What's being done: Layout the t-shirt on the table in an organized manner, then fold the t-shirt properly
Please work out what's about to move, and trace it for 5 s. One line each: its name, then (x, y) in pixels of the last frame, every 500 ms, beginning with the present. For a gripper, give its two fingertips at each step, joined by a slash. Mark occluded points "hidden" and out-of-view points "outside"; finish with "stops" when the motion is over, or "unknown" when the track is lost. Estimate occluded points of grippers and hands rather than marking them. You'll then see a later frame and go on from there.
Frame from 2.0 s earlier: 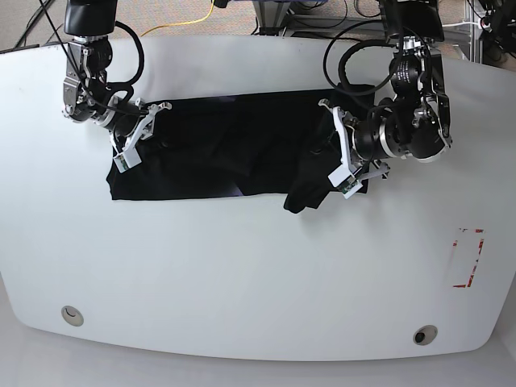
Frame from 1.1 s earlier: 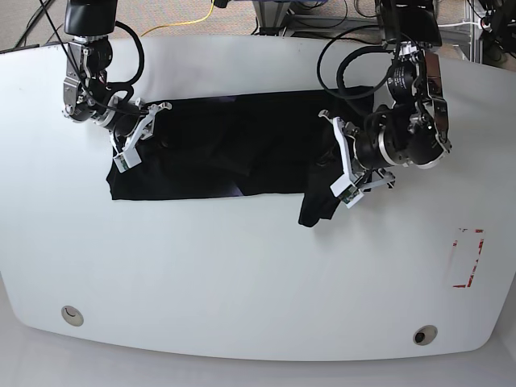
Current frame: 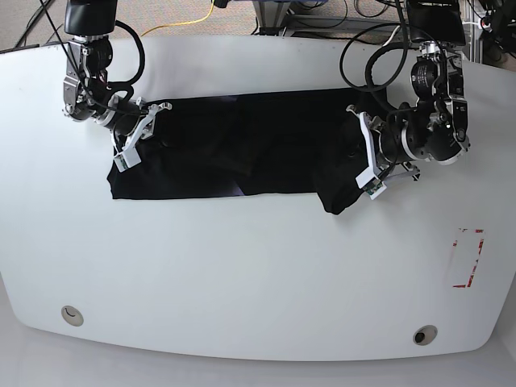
robot's left gripper: (347, 160)/(346, 158) (328, 166)/(327, 165) (313, 167)/(303, 159) (288, 172)/(273, 159) (273, 185)/(260, 170) (349, 185)/(335, 173) (341, 177)/(327, 164) (302, 178)/(287, 164) (347, 189)/(331, 177) (364, 168)/(348, 157) (363, 165)/(348, 155)
robot's right gripper: (176, 138)/(174, 139) (177, 137)/(175, 138) (177, 137)/(175, 138) (177, 137)/(175, 138) (177, 137)/(175, 138) (177, 137)/(175, 138) (178, 137)/(176, 138) (178, 137)/(176, 138) (178, 138)/(176, 138) (178, 139)/(176, 140) (169, 154)/(146, 164)

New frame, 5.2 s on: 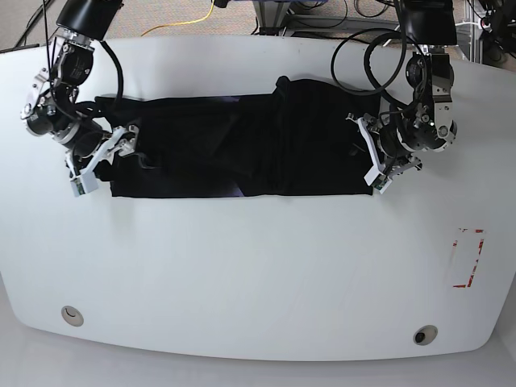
black t-shirt with colorful print: (244, 143) (244, 143) (244, 143) (242, 142) (226, 142) (213, 142) (218, 143) (225, 143) stops
robot's left gripper: (363, 164)/(348, 154) (363, 164)/(348, 154) (364, 164)/(348, 154) (356, 162)/(340, 151) (314, 160)/(300, 147) (293, 160)/(279, 148) (283, 164)/(268, 154) stops
robot's right gripper: (150, 166)/(113, 176) (125, 155)/(96, 151) (160, 155)/(131, 153) (164, 150)/(154, 149) (137, 162)/(135, 163) (140, 160)/(137, 162) (187, 151)/(185, 153) (218, 151)/(215, 154) (230, 144)/(214, 159) (282, 133)/(251, 169) (255, 139)/(224, 173)

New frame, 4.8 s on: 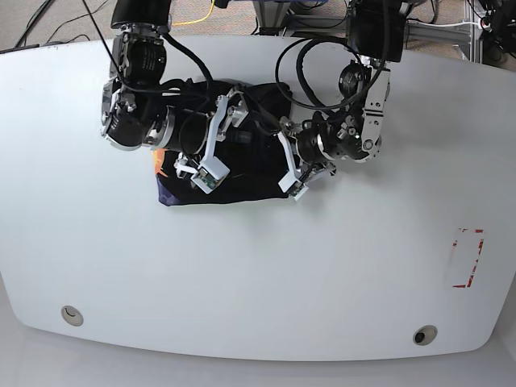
black t-shirt with colorful print: (222, 142) (223, 142) (223, 142) (223, 142) (223, 141) (231, 145) (246, 157) (251, 161) (250, 162) (250, 169) (257, 173)
robot's left gripper: (277, 166)/(262, 156) (294, 173)/(278, 161) (343, 227)/(323, 216) (264, 186)/(246, 174) (262, 151)/(247, 139) (279, 176)/(266, 167) (276, 207)/(265, 194) (273, 201)/(263, 184) (278, 147)/(268, 131) (294, 187)/(283, 173) (322, 206)/(311, 190)
robot's right gripper: (275, 132)/(245, 168) (224, 148)/(191, 181) (199, 160)/(164, 192) (215, 192)/(189, 217) (196, 189)/(192, 192) (194, 166)/(190, 169) (209, 162)/(205, 165) (195, 177)/(191, 180) (193, 183)/(189, 186) (208, 155)/(204, 157) (218, 162)/(214, 165)

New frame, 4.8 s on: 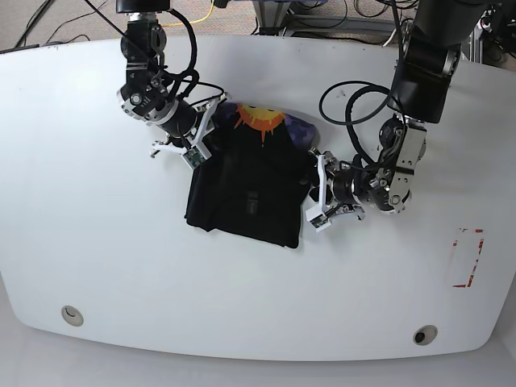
black t-shirt with colorful print: (253, 173) (262, 173) (263, 173) (279, 174) (330, 174) (397, 164) (463, 154) (514, 146) stops
robot's left gripper: (309, 197)/(297, 184) (307, 227)/(295, 208) (235, 221)/(218, 207) (235, 192)/(218, 182) (314, 188)/(297, 180) (410, 165)/(394, 157) (464, 164)/(450, 158) (486, 166)/(472, 159) (435, 202)/(420, 190) (412, 229)/(391, 226) (385, 146)/(365, 141)
robot's right gripper: (220, 150)/(216, 153) (193, 175)/(188, 178) (136, 192)/(131, 194) (126, 194)/(121, 196) (126, 188)/(122, 191) (128, 188)/(124, 190) (134, 181)/(129, 183) (134, 180)/(130, 182) (147, 205)/(142, 207) (156, 184)/(151, 186) (150, 100)/(146, 101)

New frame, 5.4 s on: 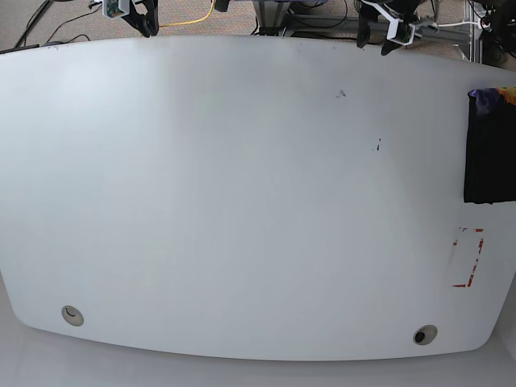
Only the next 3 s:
robot's left gripper: (382, 58)/(362, 51) outside outside outside (369, 4)/(354, 2) (365, 13)/(351, 11) (367, 19)/(353, 17)
robot's right gripper: (154, 36)/(149, 37) outside outside outside outside (204, 4)/(201, 3) (204, 4)/(201, 4)

